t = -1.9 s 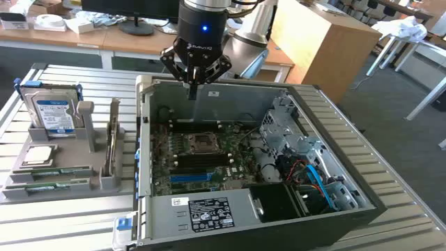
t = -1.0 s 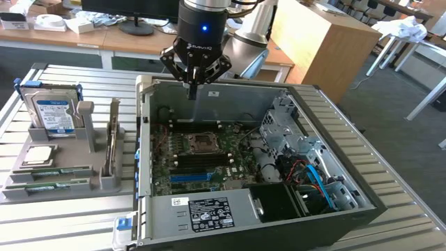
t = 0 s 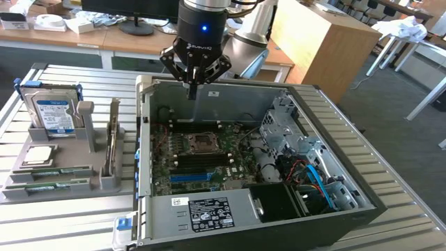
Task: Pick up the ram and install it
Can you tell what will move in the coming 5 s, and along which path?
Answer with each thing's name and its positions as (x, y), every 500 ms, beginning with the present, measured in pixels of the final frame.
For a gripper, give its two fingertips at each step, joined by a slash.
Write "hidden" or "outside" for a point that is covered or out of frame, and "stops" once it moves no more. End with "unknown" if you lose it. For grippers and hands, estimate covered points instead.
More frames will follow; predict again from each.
gripper: (191, 97)/(191, 97) (190, 97)/(190, 97) (185, 97)/(185, 97) (177, 97)/(177, 97) (169, 96)/(169, 96) (163, 96)/(162, 96) (156, 96)/(156, 96) (150, 95)/(150, 95) (144, 94)/(143, 94) (137, 93)/(137, 92) (130, 91)/(130, 91)

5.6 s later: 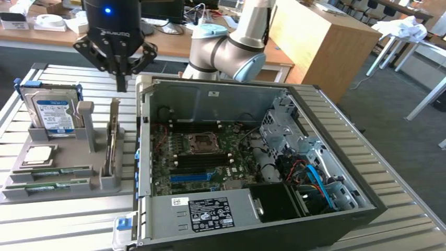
gripper: (122, 90)/(122, 90) (115, 89)/(115, 89) (108, 87)/(108, 87) (101, 86)/(101, 86) (95, 85)/(95, 85) (88, 84)/(88, 84) (82, 83)/(82, 83) (76, 82)/(76, 82) (69, 81)/(69, 81) (63, 80)/(63, 80) (57, 79)/(57, 79)

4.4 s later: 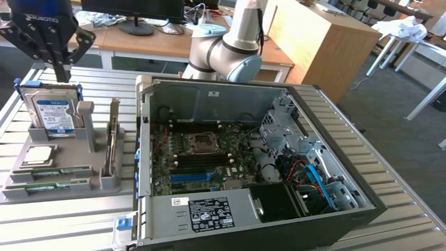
gripper: (65, 81)/(64, 81) (59, 80)/(58, 80) (53, 79)/(52, 79) (47, 78)/(47, 78) (43, 78)/(43, 78) (43, 78)/(43, 78) (43, 78)/(43, 78) (42, 80)/(42, 80) (40, 82)/(40, 82) (39, 85)/(39, 85) (37, 87)/(37, 87)

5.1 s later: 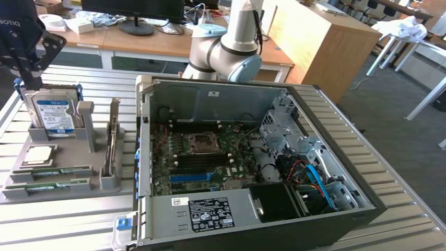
gripper: (37, 88)/(37, 88) (35, 91)/(35, 91) (34, 93)/(34, 93) stops

